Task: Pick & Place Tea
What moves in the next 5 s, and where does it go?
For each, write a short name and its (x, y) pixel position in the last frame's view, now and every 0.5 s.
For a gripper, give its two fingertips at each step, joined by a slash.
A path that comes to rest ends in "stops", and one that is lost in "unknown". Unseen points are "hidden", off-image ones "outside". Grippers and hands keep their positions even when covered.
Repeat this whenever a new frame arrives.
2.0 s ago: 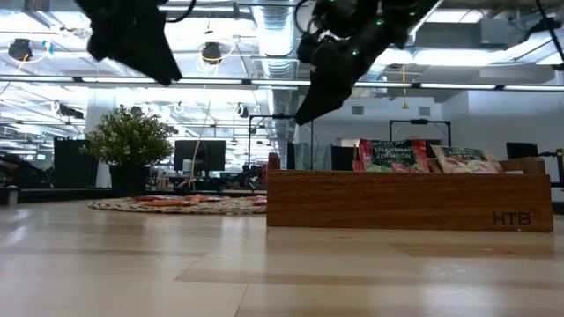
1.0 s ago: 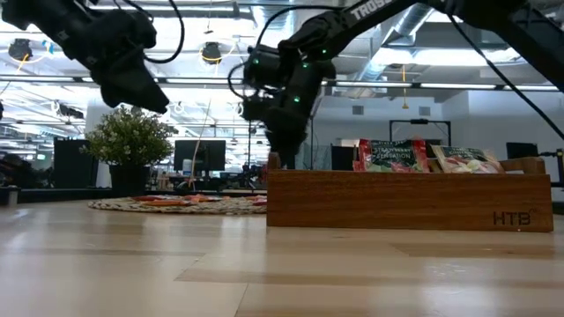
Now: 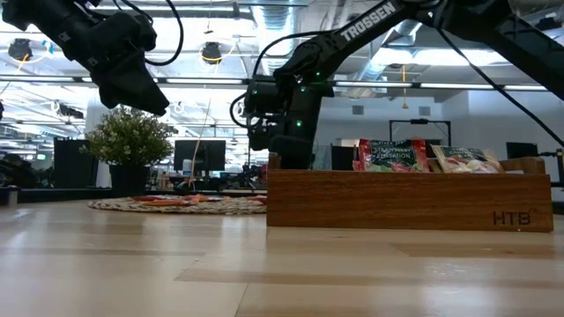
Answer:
red tea packet: (268, 200) (268, 199) (274, 177) (296, 134) (308, 69) (355, 82) (387, 124) (389, 149) (389, 153) (389, 154) (391, 162)
robot's right gripper: (283, 206)/(284, 206) (284, 202)/(284, 202) (276, 169)/(276, 169) (307, 130)/(307, 130) (311, 61)/(311, 61) (373, 76)/(373, 76) (399, 124)/(399, 124) (395, 135)/(395, 135) (394, 140)/(394, 140) stops

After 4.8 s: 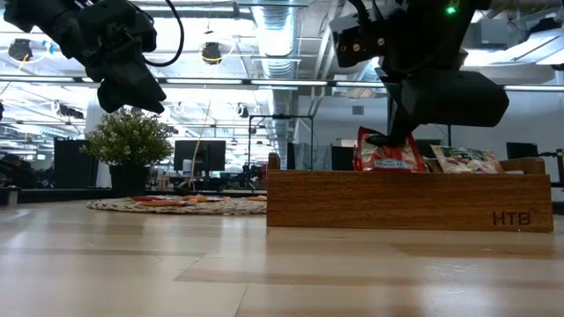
red tea packet: (389, 155) (393, 171) (394, 178) stops
robot's left gripper: (165, 110)/(166, 99) (165, 110)/(166, 99) (165, 110)/(166, 99) (165, 110)/(168, 98) (177, 113)/(180, 108) (168, 152)/(171, 152) (174, 159)/(178, 157) (161, 177)/(167, 174) (165, 177)/(168, 177) (159, 197)/(159, 199) (156, 199)/(157, 200)
robot's right gripper: (394, 141)/(394, 141) (395, 147)/(389, 136) (389, 108)/(386, 100) (385, 43)/(386, 42) (404, 67)/(405, 67) (406, 76)/(407, 76) (406, 76)/(407, 76) (408, 92)/(408, 92) (401, 92)/(402, 92) stops

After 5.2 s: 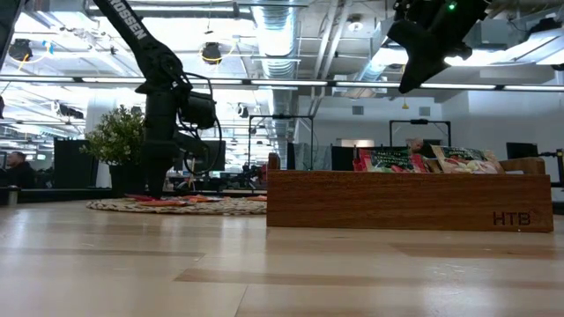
red tea packet: (144, 198) (153, 197) (155, 195) (156, 194) (159, 189) (169, 161) (208, 104) (232, 62) (214, 113) (183, 199) (183, 199)
robot's left gripper: (155, 199)/(155, 200) (165, 192)/(165, 192) (166, 191)/(166, 191) (166, 191)/(166, 191) (164, 178)/(164, 178) (165, 147)/(165, 147) (211, 77)/(211, 77) (234, 34)/(234, 34) (241, 33)/(241, 33) (200, 55)/(200, 55) (162, 95)/(162, 95)
robot's right gripper: (401, 93)/(402, 92) (401, 92)/(402, 92) (400, 92)/(401, 92) (400, 92)/(401, 92) (398, 91)/(399, 91) (391, 87)/(391, 87) (342, 51)/(343, 52) (304, 33)/(309, 44) (258, 36)/(263, 48) (258, 57)/(262, 69) (227, 105)/(232, 114)

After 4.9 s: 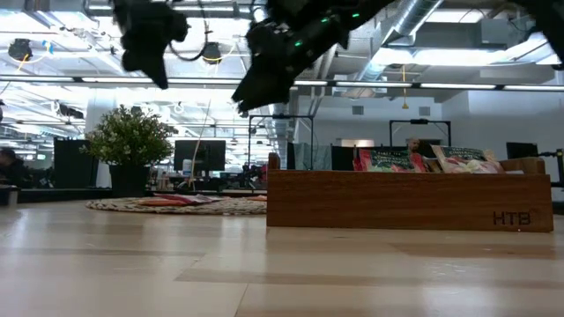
red tea packet: (183, 199) (183, 199) (183, 199) (183, 199) (183, 199) (188, 195) (190, 196) (196, 191) (206, 181) (247, 134) (292, 66)
robot's left gripper: (166, 88)/(166, 88) (149, 116)/(149, 116) (159, 114)/(159, 114) (163, 113)/(163, 113) (163, 126)/(163, 126) (171, 122)/(171, 122) stops
robot's right gripper: (234, 98)/(240, 107) (201, 136)/(206, 143) (194, 165)/(203, 173) (191, 177)/(201, 183) (195, 182)/(206, 186) (200, 185)/(211, 185) (207, 206)/(217, 203) (213, 207)/(217, 206) (216, 183)/(216, 183) (255, 132)/(255, 132) (313, 58)/(313, 58)

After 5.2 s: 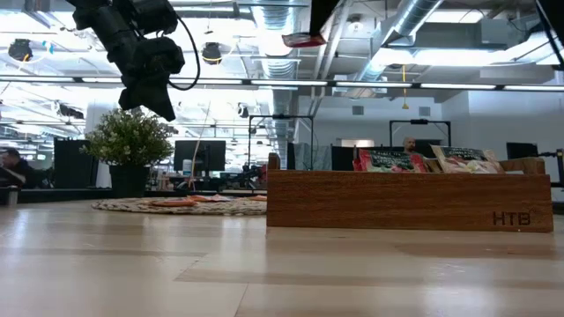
red tea packet: (305, 40) (351, 79) (390, 114) (397, 138) (394, 164) (397, 168) stops
robot's left gripper: (174, 119)/(174, 119) (176, 118)/(176, 118) (189, 109)/(189, 109) stops
robot's right gripper: (315, 35)/(315, 35) (362, 79)/(362, 79) (395, 102)/(395, 102) (403, 113)/(403, 113) (405, 144)/(405, 144) (410, 149)/(410, 149) (411, 152)/(411, 143) (395, 114)/(396, 108) (386, 147)/(386, 141) (380, 149)/(381, 144) (384, 151)/(385, 146)

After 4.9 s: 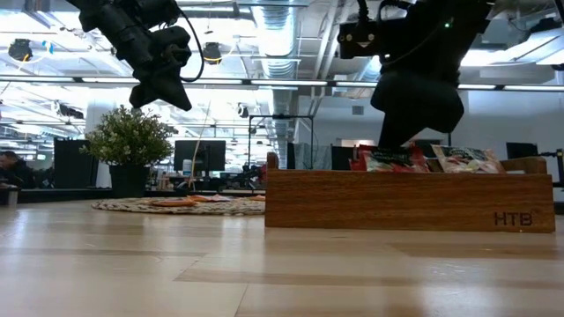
red tea packet: hidden hidden hidden hidden hidden hidden hidden hidden hidden (352, 113) (308, 90)
robot's left gripper: (190, 108)/(190, 108) (193, 106)/(193, 106) (193, 98)/(193, 98) (193, 101)/(193, 101) (193, 103)/(193, 103) (193, 104)/(193, 104) (199, 99)/(199, 99) (199, 99)/(199, 99) (199, 99)/(199, 99) (216, 82)/(216, 82) (251, 81)/(253, 73)
robot's right gripper: (381, 153)/(383, 148) (365, 59)/(367, 55) (387, 79)/(390, 77) (416, 148)/(420, 145) (410, 172)/(420, 170) (420, 190)/(432, 190) (421, 213)/(432, 211) (422, 212)/(430, 211) (427, 209)/(428, 209) (374, 142)/(374, 142) (309, 83)/(309, 83)

